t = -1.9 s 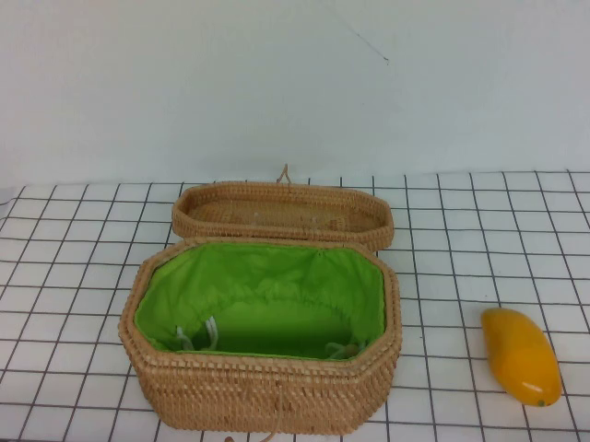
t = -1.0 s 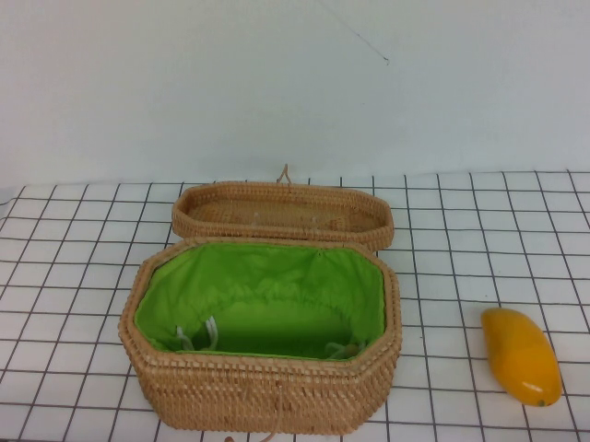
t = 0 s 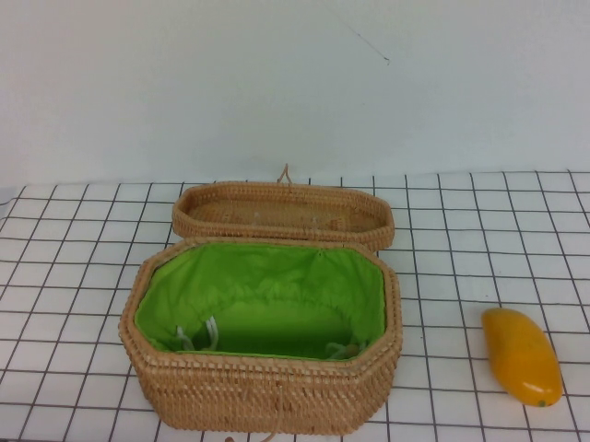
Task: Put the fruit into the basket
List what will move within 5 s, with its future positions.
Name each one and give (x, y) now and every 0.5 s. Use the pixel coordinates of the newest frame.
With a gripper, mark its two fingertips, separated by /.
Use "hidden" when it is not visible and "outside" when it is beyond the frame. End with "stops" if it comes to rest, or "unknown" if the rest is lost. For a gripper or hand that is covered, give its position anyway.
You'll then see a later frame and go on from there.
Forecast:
yellow mango: (522, 356) (522, 356) (522, 356) (522, 356) (522, 356) (522, 356) (522, 356) (522, 356) (529, 358) (502, 282) (416, 207)
black robot gripper: outside outside outside outside (556, 277)/(588, 267) (544, 297)/(588, 289) (523, 331)/(588, 324) (509, 342)/(579, 337) (497, 365)/(568, 353) (466, 292)/(530, 276) (382, 222)/(438, 202)

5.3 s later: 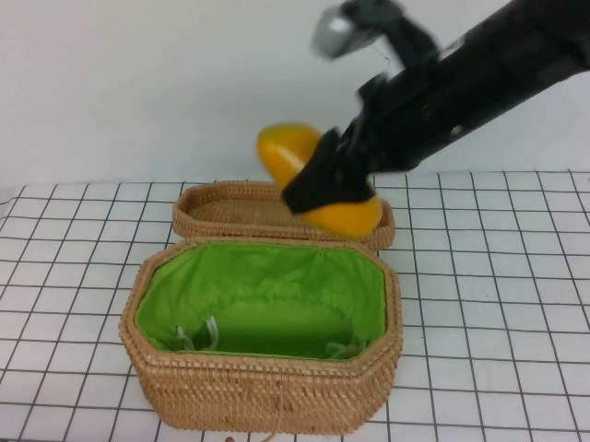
yellow mango: (319, 180) (291, 273) (290, 335) (290, 323) (275, 332) (269, 330) (273, 334) stops
black robot gripper: (289, 208)/(340, 180) (277, 310)/(305, 267) (276, 325)/(296, 281) (298, 291)/(297, 249) (390, 204)/(386, 186) (514, 199)/(580, 245) outside outside outside outside outside

